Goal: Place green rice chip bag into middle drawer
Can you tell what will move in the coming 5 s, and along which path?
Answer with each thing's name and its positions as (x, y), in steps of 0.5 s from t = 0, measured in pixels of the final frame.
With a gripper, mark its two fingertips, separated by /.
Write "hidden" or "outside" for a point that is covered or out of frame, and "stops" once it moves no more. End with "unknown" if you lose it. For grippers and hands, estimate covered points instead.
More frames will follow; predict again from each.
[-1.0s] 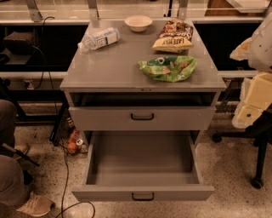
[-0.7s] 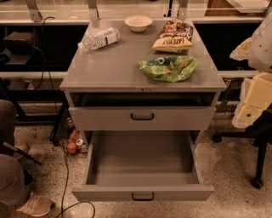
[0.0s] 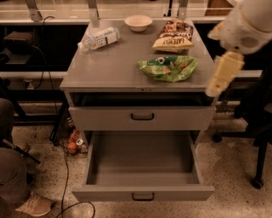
green rice chip bag: (169, 69) (169, 69) (169, 69) (169, 69) (168, 69) (168, 69) (170, 68) (177, 72) (190, 86) (189, 94) (187, 114)
robot gripper: (212, 95)/(207, 92) (194, 90)/(191, 82) (176, 85)/(175, 72) (164, 80)/(164, 66) (164, 78)/(164, 67) (165, 75)/(164, 69) (167, 72)/(166, 68) (174, 75)/(172, 71) (186, 90)/(184, 85) (185, 98)/(183, 94) (183, 118)/(181, 113)

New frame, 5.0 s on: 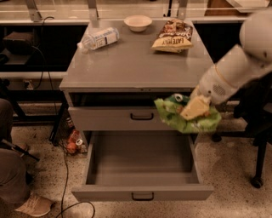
green rice chip bag: (187, 114) (179, 149) (176, 160) (167, 163) (155, 162) (147, 160) (147, 159) (150, 158) (153, 155) stops
robot gripper: (183, 118)/(181, 113) (174, 151)/(173, 147) (171, 162)/(170, 158) (163, 164)/(162, 161) (151, 163)/(150, 160) (144, 160)/(144, 157) (144, 160)/(144, 157) (146, 159)/(146, 155) (150, 155)/(150, 152) (150, 154)/(150, 150) (148, 153)/(150, 145)

